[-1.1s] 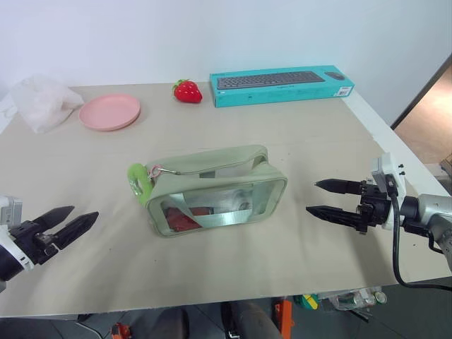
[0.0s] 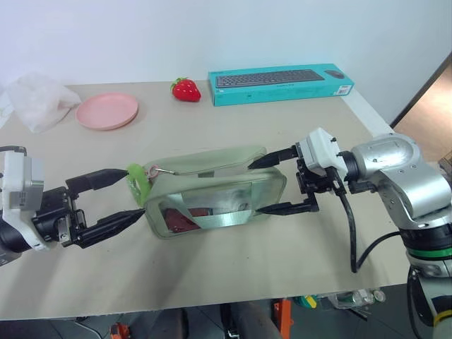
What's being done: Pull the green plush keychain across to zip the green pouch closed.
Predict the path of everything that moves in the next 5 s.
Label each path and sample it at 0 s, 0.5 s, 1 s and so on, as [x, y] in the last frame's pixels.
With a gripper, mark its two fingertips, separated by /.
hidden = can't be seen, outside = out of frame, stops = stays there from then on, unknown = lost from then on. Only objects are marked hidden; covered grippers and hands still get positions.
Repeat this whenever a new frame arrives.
green zip pouch: [215, 191] [215, 194] [208, 190] [200, 181] [198, 192] stops
green plush keychain: [140, 183] [140, 187] [135, 178] [129, 158] [127, 176] [127, 175] [128, 174] [131, 150] [184, 156] stops
left gripper: [129, 172]/[145, 210] [126, 174]/[145, 211] [108, 163]/[131, 195] [70, 143]/[95, 163] [82, 157]/[104, 173] [106, 169]/[118, 179] [129, 180]/[132, 184] [126, 147]/[130, 151] [160, 140]/[166, 146] [120, 119]/[131, 128] [136, 158]/[143, 163]
right gripper: [248, 167]/[256, 210] [250, 185]/[254, 207] [247, 185]/[244, 193] [238, 181]/[235, 188] [236, 186]/[232, 194] stops

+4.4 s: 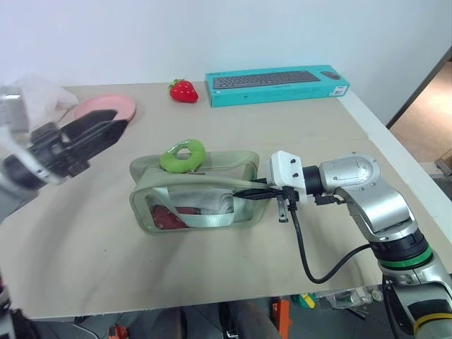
green zip pouch: [198, 192] [200, 190] [201, 189] [205, 190] [211, 191] [214, 193] [213, 192] [219, 189] stops
green plush keychain: [184, 156] [185, 154] [187, 152] [192, 153] [197, 155] [199, 156] [199, 158] [260, 130] [297, 169] [293, 197] [290, 201]
left gripper: [117, 111]/[129, 121] [133, 150]/[140, 156] [149, 189]/[152, 191] [154, 190]/[156, 192] [158, 191]/[161, 193] [160, 191]/[163, 194] [160, 192]/[162, 195] [165, 190]/[168, 192] [166, 191]/[169, 193] [165, 191]/[168, 193] [155, 180]/[167, 191]
right gripper: [236, 186]/[232, 195] [236, 187]/[232, 195] [236, 187]/[232, 196] [228, 163]/[224, 183] [217, 134]/[211, 163] [204, 129]/[198, 156] [205, 144]/[201, 152] [268, 116]/[263, 124] [301, 161]/[299, 165] [289, 193]/[288, 197] [304, 171]/[295, 189]

